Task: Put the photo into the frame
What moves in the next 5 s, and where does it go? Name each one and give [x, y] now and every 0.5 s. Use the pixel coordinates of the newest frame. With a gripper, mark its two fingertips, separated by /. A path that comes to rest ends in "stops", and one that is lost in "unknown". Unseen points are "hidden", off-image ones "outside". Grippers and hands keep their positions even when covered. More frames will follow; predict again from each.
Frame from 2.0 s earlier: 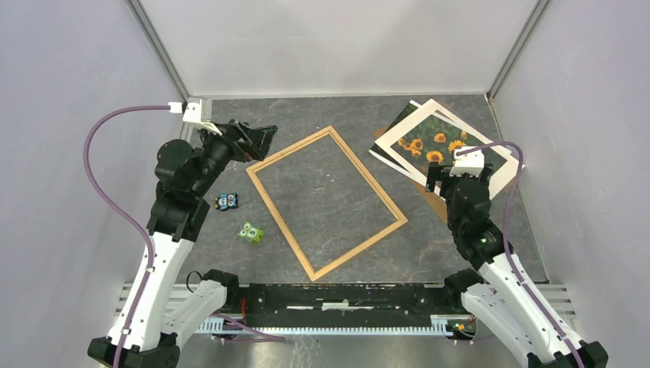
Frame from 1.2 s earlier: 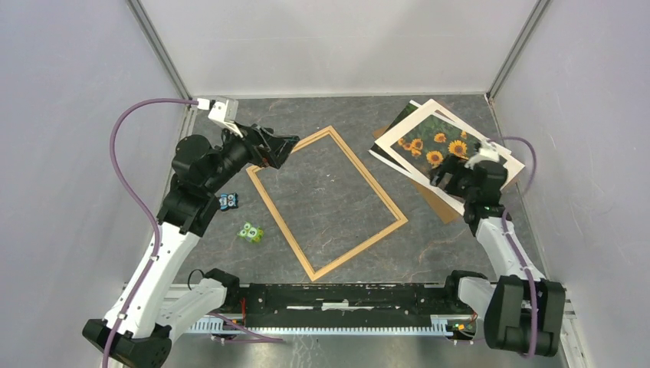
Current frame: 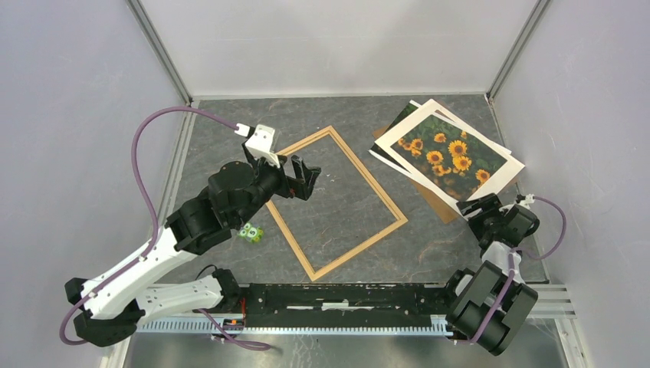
robot's left gripper: [288, 157]/[319, 166] [289, 156]/[320, 166] [292, 157]/[323, 167] [294, 158]/[325, 168] [294, 157]/[325, 166] [295, 157]/[326, 166] [294, 155]/[324, 164] [288, 152]/[318, 159] [305, 157]/[332, 158] [393, 189]/[404, 166] [425, 189]/[430, 162]
robot's right gripper: [458, 203]/[468, 218] [456, 206]/[466, 222] [456, 202]/[463, 214] [459, 192]/[463, 202] [455, 190]/[456, 200] [455, 193]/[455, 201] [450, 186]/[450, 186] [461, 176]/[461, 176] [465, 151]/[465, 151] [456, 165]/[456, 165] [454, 174]/[454, 174]

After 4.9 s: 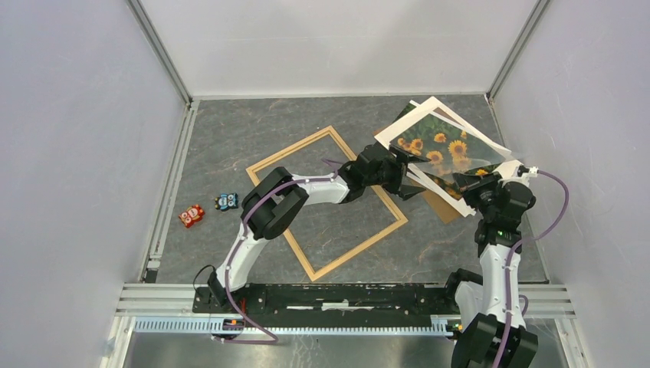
clear plastic sheet: [448, 151] [447, 153] [446, 155] [445, 155] [431, 152] [378, 156] [347, 168] [332, 182] [327, 191] [325, 194] [324, 196]
robot's left gripper: [425, 187]/[430, 160] [429, 184]/[432, 166] [435, 179]/[437, 170] [440, 175]/[440, 174] [427, 170]/[427, 170] [364, 174]/[364, 174] [331, 201]/[331, 201] [320, 210]/[320, 210] [314, 222]/[314, 222] [313, 225]/[313, 225] [312, 228]/[312, 228]
robot's right gripper: [454, 174]/[454, 174] [454, 182]/[454, 182] [456, 184]/[456, 184] [457, 186]/[457, 186] [459, 181]/[477, 196] [450, 168]/[473, 175] [426, 180]/[449, 181] [422, 183]/[444, 183] stops

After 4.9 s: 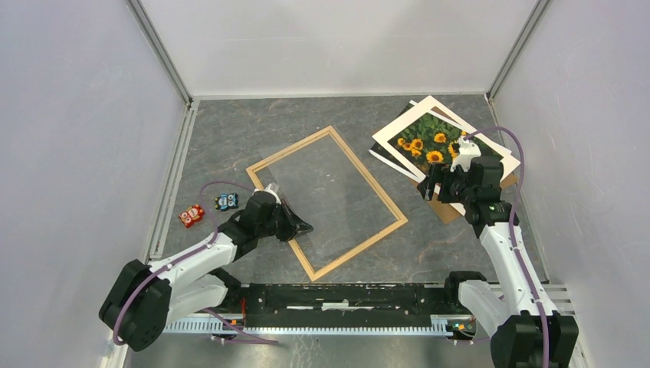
robot's left gripper: [312, 227]/[312, 227] [308, 230]/[308, 230] [307, 232]/[307, 232] [306, 235]/[306, 235] [307, 236]/[307, 236] [306, 234]/[306, 234] [307, 235]/[307, 235] [305, 238]/[312, 230] [307, 237]/[317, 226] [311, 241]/[316, 236] [315, 240]/[316, 239]
robot's right gripper: [418, 185]/[440, 185] [415, 187]/[437, 186] [415, 188]/[437, 186] [414, 189]/[436, 187] [414, 190]/[435, 188] [413, 190]/[434, 188] [412, 190]/[434, 188] [411, 190]/[433, 188] [407, 199]/[428, 196] [396, 206]/[414, 204] [396, 205]/[415, 203]

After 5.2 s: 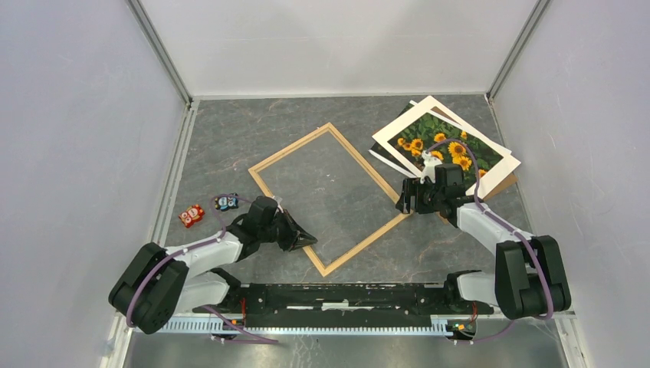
robot's left gripper: [316, 239]/[316, 239] [320, 229]/[320, 229] [321, 229]/[321, 229] [321, 233]/[321, 233] [322, 240]/[322, 240] [325, 243]/[325, 243] [324, 247]/[324, 247] [321, 240]/[327, 235] [316, 237]/[324, 227] [315, 234]/[321, 226] [315, 241]/[323, 234]
robot's right gripper: [397, 205]/[416, 203] [405, 194]/[424, 195] [400, 203]/[416, 205] stops

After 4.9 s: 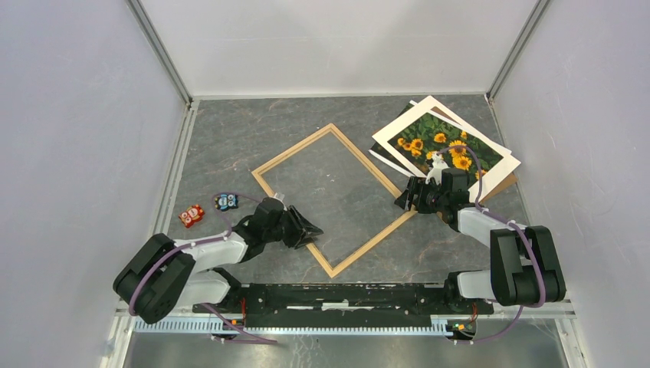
robot's left gripper: [317, 237]/[322, 231] [304, 246]/[322, 234] [285, 183]/[310, 172] [273, 135]/[293, 121] [274, 151]/[294, 139] [265, 178]/[286, 165] [268, 186]/[288, 171] [266, 193]/[287, 178] [263, 191]/[285, 176] [274, 210]/[299, 198] [253, 195]/[275, 179]
robot's right gripper: [395, 202]/[410, 202] [395, 202]/[411, 202] [401, 206]/[420, 208] [394, 213]/[413, 216] [386, 204]/[404, 207] [388, 182]/[407, 184] [388, 171]/[408, 173] [385, 168]/[405, 168] [387, 177]/[408, 176] [387, 175]/[408, 173] [388, 208]/[409, 204]

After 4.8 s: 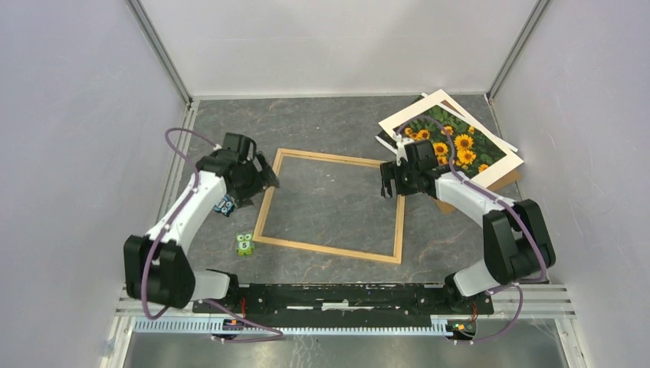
wooden picture frame: [334, 203] [334, 203] [341, 198] [345, 194] [346, 194] [343, 198] [342, 202] [341, 205] stops
clear plastic sheet: [334, 203] [334, 203] [341, 198] [345, 194] [346, 194] [343, 198] [342, 202] [341, 205] stops
robot's left gripper: [254, 202]/[278, 186] [260, 202]/[282, 188] [272, 194]/[288, 181] [278, 179]/[289, 166] [276, 185]/[285, 171] [273, 191]/[285, 177] [256, 183]/[280, 172] [344, 218]/[364, 238] [381, 243]/[392, 273] [385, 245]/[394, 270] [386, 243]/[394, 267]
robot's right gripper: [383, 192]/[404, 188] [390, 211]/[408, 209] [398, 206]/[407, 205] [409, 202]/[413, 203] [410, 201]/[413, 201] [407, 204]/[410, 204] [407, 210]/[410, 210] [408, 202]/[411, 203] [408, 201]/[410, 202] [406, 200]/[409, 201] [405, 192]/[405, 192]

